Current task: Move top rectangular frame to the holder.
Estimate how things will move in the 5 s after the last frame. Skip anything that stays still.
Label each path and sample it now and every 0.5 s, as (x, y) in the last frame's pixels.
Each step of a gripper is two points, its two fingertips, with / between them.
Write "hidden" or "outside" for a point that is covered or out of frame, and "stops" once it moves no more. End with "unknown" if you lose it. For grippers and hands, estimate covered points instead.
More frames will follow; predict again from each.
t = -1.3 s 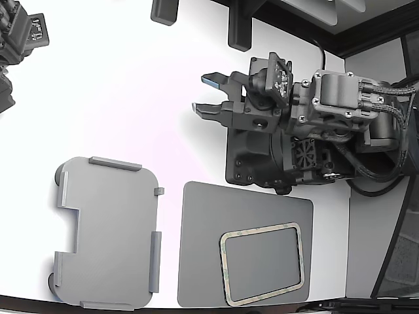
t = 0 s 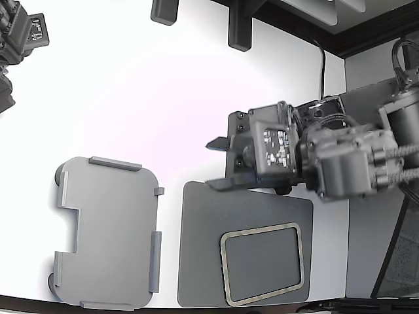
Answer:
rectangular frame with beige tape: (263, 263) (263, 263) (263, 263) (263, 263) (264, 264) (264, 266) (265, 267) (234, 284) (171, 279) (123, 249) (114, 235)
right gripper: (206, 146)/(206, 183) (224, 189)/(225, 221) (233, 202)/(235, 230) (242, 216)/(245, 240) (247, 224)/(250, 242) (250, 227)/(251, 239) (252, 231)/(252, 237) (238, 243)/(238, 248) (196, 239)/(195, 244) (159, 217)/(157, 222) (151, 204)/(149, 209)

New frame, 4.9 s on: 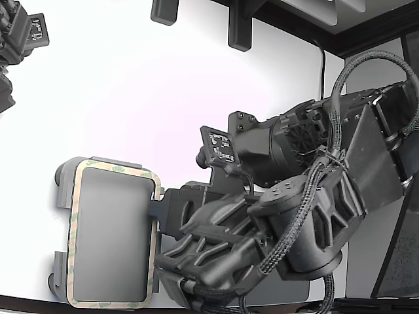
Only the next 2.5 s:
right gripper: (151, 205)/(149, 209) (151, 203)/(149, 207) (169, 161)/(157, 170) (186, 120)/(164, 132) (209, 68)/(192, 93) (206, 70)/(196, 99)

